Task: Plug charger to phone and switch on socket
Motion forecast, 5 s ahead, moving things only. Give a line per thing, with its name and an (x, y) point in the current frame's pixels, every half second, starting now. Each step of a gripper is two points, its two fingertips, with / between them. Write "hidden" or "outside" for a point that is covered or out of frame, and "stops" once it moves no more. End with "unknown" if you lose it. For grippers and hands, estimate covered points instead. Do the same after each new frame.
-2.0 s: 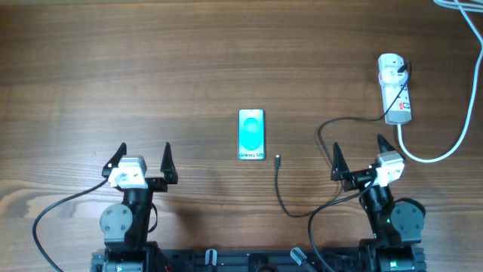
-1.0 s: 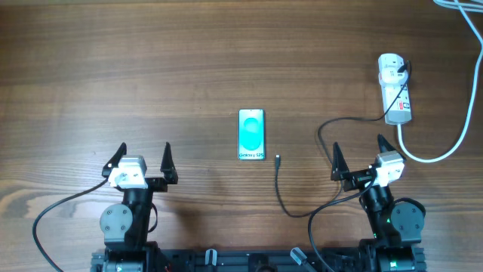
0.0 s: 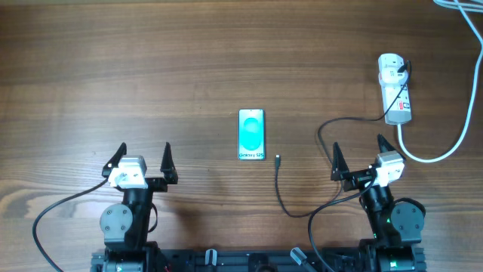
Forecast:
robot's left gripper: (125, 145)/(166, 144) (125, 145)/(167, 144) (147, 133)/(184, 153) (131, 117)/(169, 119) (178, 115)/(212, 105) (202, 102)/(241, 95) (233, 119)/(269, 116) (233, 120)/(268, 117) (237, 127)/(271, 126) stops

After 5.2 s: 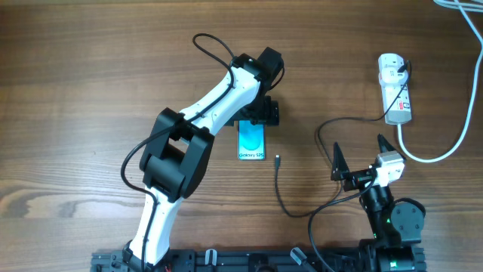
blue-screen smartphone: (251, 134) (251, 134) (251, 134) (251, 134) (251, 134) (251, 134) (249, 137) (261, 134) (289, 111) (273, 89) (260, 81)
robot's left gripper: (234, 124)/(268, 125) (234, 125)/(268, 126) (234, 130)/(267, 131) (236, 132)/(270, 132) (235, 132)/(268, 133) (235, 132)/(267, 133) (240, 133)/(262, 134) (248, 131)/(271, 128) (286, 114)/(298, 93) (271, 97)/(278, 71) (254, 86)/(257, 59)

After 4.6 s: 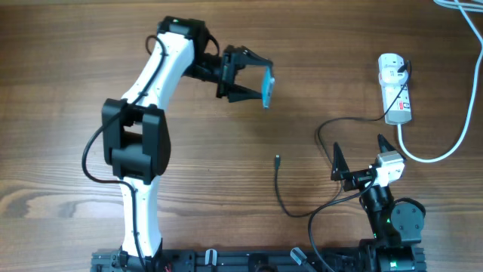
blue-screen smartphone: (268, 85) (258, 80) (251, 76) (255, 79) (256, 80) (256, 80) (256, 80) hidden hidden hidden hidden
robot's left gripper: (264, 92)/(269, 66) (250, 84)/(253, 57) (248, 84)/(251, 57) (253, 89)/(257, 61) stops
robot's right gripper: (336, 144)/(377, 136) (334, 144)/(373, 136) (337, 145)/(351, 138) (312, 135)/(338, 140) (284, 141)/(321, 139) (274, 154)/(311, 153) (242, 103)/(287, 98) (242, 82)/(279, 83) (250, 80)/(272, 80) (252, 80)/(266, 79) (260, 79)/(261, 79)

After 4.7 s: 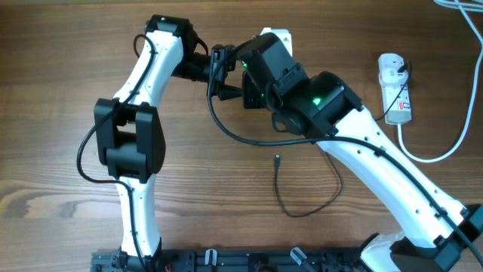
blue-screen smartphone: hidden hidden hidden (261, 79) (260, 79) (260, 79) (256, 79) (251, 80) (249, 82) (242, 83) (241, 84)
robot's left gripper: (256, 90)/(260, 62) (255, 96)/(260, 53) (256, 90)/(260, 58) (257, 84)/(259, 64) (257, 82)/(259, 66) (257, 80)/(259, 68) (258, 75)/(258, 75) (247, 75)/(247, 75) (245, 82)/(245, 82) (238, 85)/(238, 85) (238, 85)/(238, 85)
robot's right gripper: (255, 80)/(263, 79) (257, 80)/(258, 81) (271, 81)/(271, 83) (271, 78)/(271, 79) (270, 78)/(270, 79) (268, 79)/(268, 80) (261, 54)/(273, 97) (326, 100)/(371, 118) (290, 150)/(317, 153) (274, 163)/(292, 165) (274, 168)/(287, 169)

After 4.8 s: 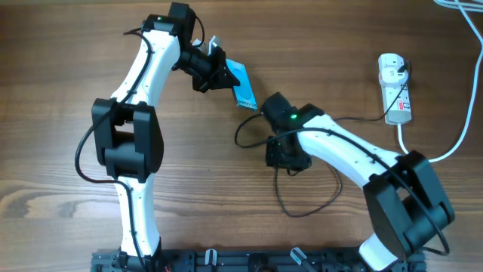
blue-screen smartphone: (241, 84) (241, 84) (241, 84) (241, 84) (241, 84) (241, 84) (242, 78) (233, 53) (233, 51) (241, 57) (245, 57)
black charger cable: (329, 157) (329, 157) (329, 157) (329, 157) (329, 157) (329, 157) (328, 156) (324, 146) (318, 141) (315, 140) (315, 137)
robot's left gripper: (238, 85)/(238, 85) (238, 85)/(238, 85) (238, 85)/(238, 85) (238, 85)/(238, 85) (238, 85)/(238, 85) (238, 85)/(238, 85) (238, 84)/(239, 83) (225, 38)/(225, 38) (227, 60)/(227, 60) (233, 60)/(234, 60) (244, 62)/(244, 62)
robot's right gripper: (274, 164)/(287, 166) (274, 168)/(286, 170) (275, 169)/(283, 170) (275, 171)/(281, 172) (275, 171)/(280, 172) (275, 172)/(279, 172) (279, 174)/(279, 174) (262, 137)/(263, 136) (252, 132)/(252, 132) (247, 130)/(247, 130) (249, 126)/(250, 126)

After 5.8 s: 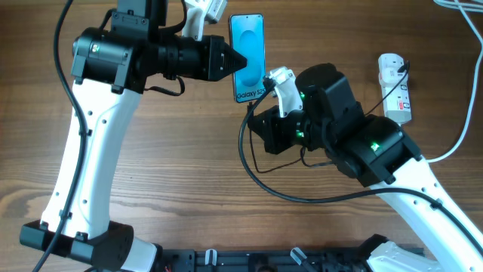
blue-screen smartphone: (248, 57) (248, 57) (248, 56) (248, 55) (248, 55) (249, 54) (248, 53) (239, 61) (238, 84) (253, 105) (255, 107)
black charger cable: (316, 135) (316, 134) (316, 133) (316, 133) (317, 133) (317, 133) (317, 133) (313, 136) (310, 143) (315, 148) (317, 149)
robot's left gripper: (243, 62)/(243, 62) (243, 61)/(243, 61) (243, 60)/(243, 60) (243, 60)/(243, 60) (243, 59)/(243, 59) (245, 59)/(245, 59) (243, 55)/(244, 56) (240, 61)/(240, 61) (232, 91)/(233, 91) (253, 106)/(253, 106) (255, 113)/(255, 113)
robot's right gripper: (250, 123)/(251, 123) (250, 121)/(250, 121) (250, 119)/(251, 118) (251, 118)/(251, 118) (252, 117)/(253, 117) (252, 116)/(252, 115) (252, 110)/(253, 110) (246, 109)/(265, 101) (251, 144)/(286, 133) (251, 147)/(286, 140) (249, 148)/(285, 144)

